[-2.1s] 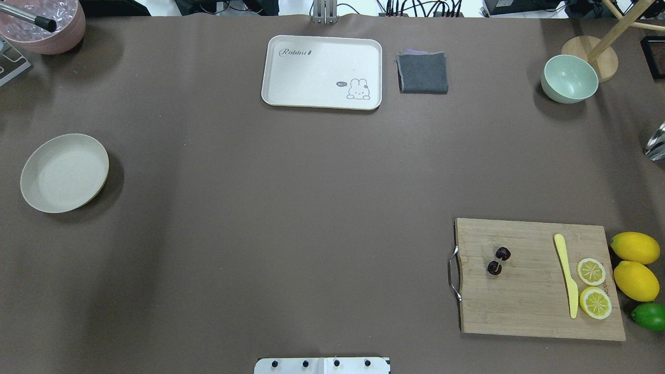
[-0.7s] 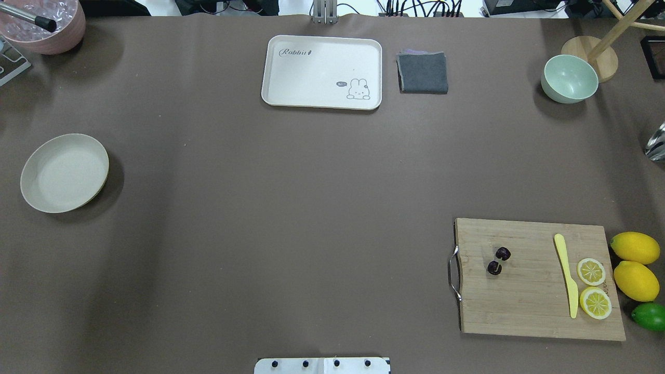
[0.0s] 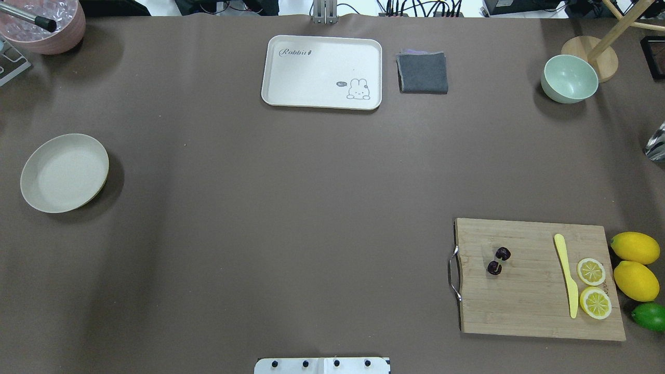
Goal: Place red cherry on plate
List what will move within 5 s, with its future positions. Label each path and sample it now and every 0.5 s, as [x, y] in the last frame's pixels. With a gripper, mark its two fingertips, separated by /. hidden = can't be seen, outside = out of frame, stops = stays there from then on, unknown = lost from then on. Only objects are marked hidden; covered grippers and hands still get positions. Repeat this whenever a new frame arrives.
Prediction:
robot's left gripper: outside outside outside outside outside outside outside outside [2, 152]/[31, 161] [9, 166]/[37, 175] [17, 173]/[33, 179]

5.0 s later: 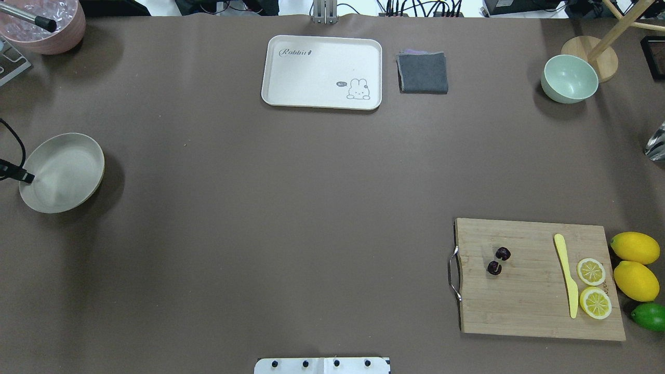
round cream plate: [62, 172] [65, 162] [68, 152] [131, 125] [233, 139] [306, 180] [324, 207] [327, 223] stops
robot's left gripper: [17, 173]/[33, 179] [33, 174]/[36, 174] [32, 143]/[34, 144] [80, 111]/[82, 111] [199, 143]/[201, 143] [264, 186]/[266, 186] [281, 212]/[282, 211] [284, 228]/[287, 228] [251, 190]/[280, 186] [201, 136]/[236, 130] [137, 102]/[173, 104]
robot's right gripper: outside outside outside outside outside outside outside outside outside outside [626, 136]/outside

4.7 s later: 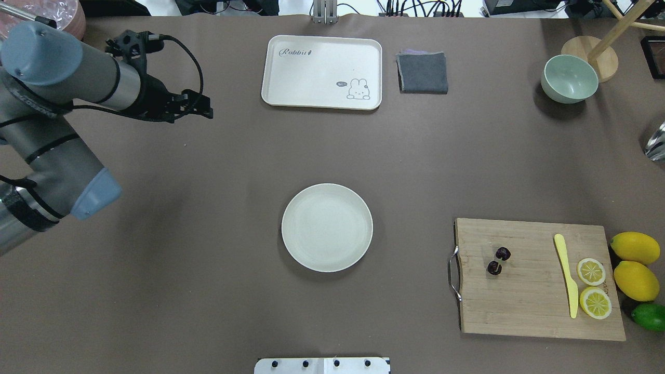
pair of dark red cherries: [499, 261] [499, 261] [499, 261] [499, 261] [499, 261] [499, 261] [492, 249] [481, 227] [433, 210] [344, 218] [326, 234]
robot's left gripper: [176, 118]/[211, 115] [112, 100]/[148, 103] [82, 103]/[118, 111] [80, 103]/[115, 111] [79, 100]/[114, 109] [78, 99]/[114, 107] [76, 96]/[112, 105] [60, 92]/[96, 101] [16, 91]/[53, 103] outside/[23, 103] outside/[18, 103]
robot's right gripper: outside [569, 149]/[612, 167] [498, 204]/[539, 222] [481, 234]/[522, 253] [479, 244]/[520, 262] [483, 254]/[513, 267] [501, 257]/[502, 258] [490, 225]/[491, 225] [396, 196]/[398, 196] [344, 221]/[345, 222] [325, 232]/[327, 232]

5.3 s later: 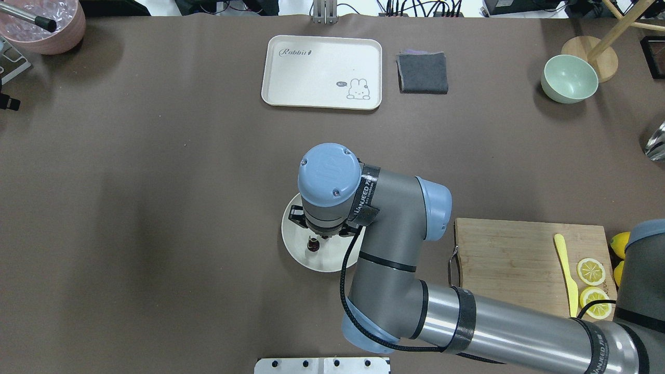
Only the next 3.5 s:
robot's left gripper: outside/[17, 105] outside/[9, 105] outside outside outside outside outside outside
robot's right gripper: [321, 229]/[331, 231] [346, 195]/[382, 203] [480, 157]/[526, 158] [627, 137]/outside outside outside outside outside

